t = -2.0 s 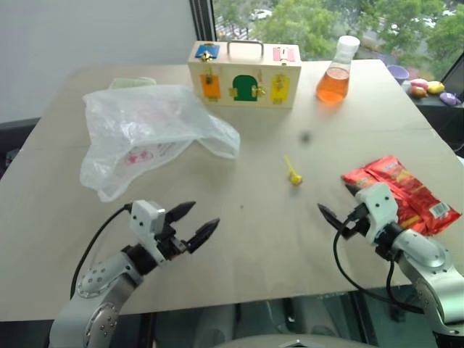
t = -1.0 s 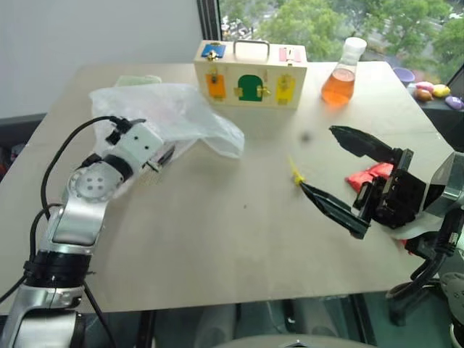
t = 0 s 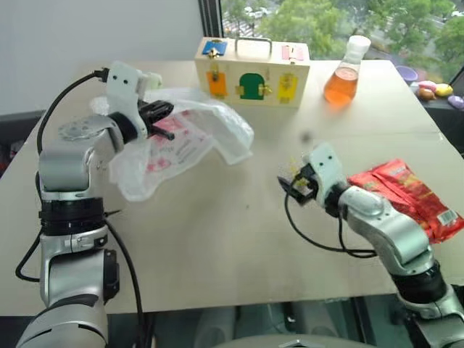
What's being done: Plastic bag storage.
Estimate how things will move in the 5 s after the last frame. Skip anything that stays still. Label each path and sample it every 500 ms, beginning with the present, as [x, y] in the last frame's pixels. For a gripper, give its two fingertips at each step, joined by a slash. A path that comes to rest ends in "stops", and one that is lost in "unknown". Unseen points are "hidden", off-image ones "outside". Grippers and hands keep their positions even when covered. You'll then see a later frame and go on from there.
translucent white plastic bag: [175, 136] [194, 142] [221, 157] [232, 154] [236, 152] [236, 152] [234, 153] [232, 155] [228, 154] [223, 151] [220, 150]
yellow lollipop: [297, 175] [296, 174] [234, 154] [230, 146] [229, 148] [229, 147] stops
red snack packet: [407, 201] [407, 201] [398, 196] [405, 202] [404, 201] [404, 201] [406, 201] [403, 200] [380, 187] [344, 168] [315, 158]
left gripper: [172, 105]/[174, 108] [190, 104]/[193, 107] [224, 120]/[228, 123] [226, 122]/[229, 125] [231, 120]/[233, 123] [234, 124]/[236, 128] [225, 124]/[228, 127] [222, 126]/[224, 129] [223, 121]/[225, 123] [224, 110]/[227, 113] [225, 103]/[228, 106]
right gripper: [278, 177]/[304, 159] [294, 184]/[300, 179] [234, 166]/[240, 160] [262, 171]/[285, 149] [340, 197]/[363, 176] [407, 208]/[415, 201] [418, 215]/[423, 212] [415, 223]/[420, 219] [388, 195]/[392, 192] [352, 172]/[357, 170] [321, 159]/[326, 157]

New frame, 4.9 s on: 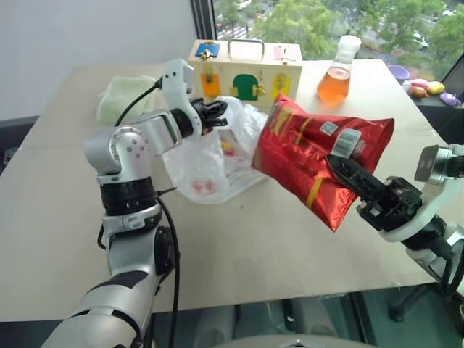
red snack packet: [319, 156] [297, 167] [274, 157] [242, 146] [240, 148] [243, 149] [246, 145] [247, 143] stops
left gripper: [225, 103]/[227, 107] [228, 101]/[230, 104] [236, 107]/[239, 109] [246, 116]/[250, 119] [232, 122]/[236, 124] [235, 124]/[238, 126] [196, 143]/[200, 145] [191, 214]/[199, 225] [218, 219]/[223, 223] [224, 211]/[227, 213] [229, 220]/[233, 222]
right gripper: [326, 157]/[330, 155] [305, 168]/[310, 167] [281, 155]/[285, 153] [241, 153]/[246, 149] [252, 164]/[270, 152] [280, 159]/[302, 147] [304, 153]/[312, 147] [304, 153]/[309, 150] [306, 148]/[311, 146] [306, 134]/[311, 133] [307, 126]/[312, 126]

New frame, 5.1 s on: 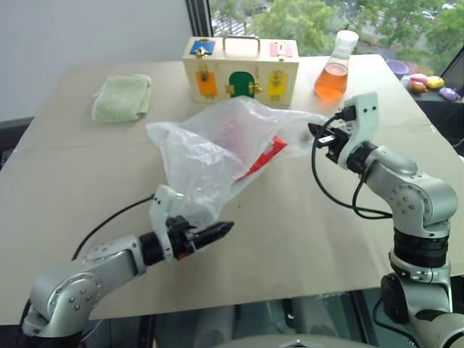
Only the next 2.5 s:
translucent white plastic bag: [228, 149] [242, 76] [265, 83] [254, 165] [256, 168] [254, 170]
red snack packet: [249, 142] [260, 101] [279, 107] [281, 152] stops
left gripper: [231, 222]/[234, 223] outside [167, 46]/[171, 50] [191, 183]/[194, 184] [144, 188]/[170, 196] [152, 231]/[174, 252]
right gripper: [307, 124]/[312, 124] outside [381, 46]/[386, 43] [317, 201]/[321, 198] [332, 198]/[360, 175] [364, 230]/[388, 204]

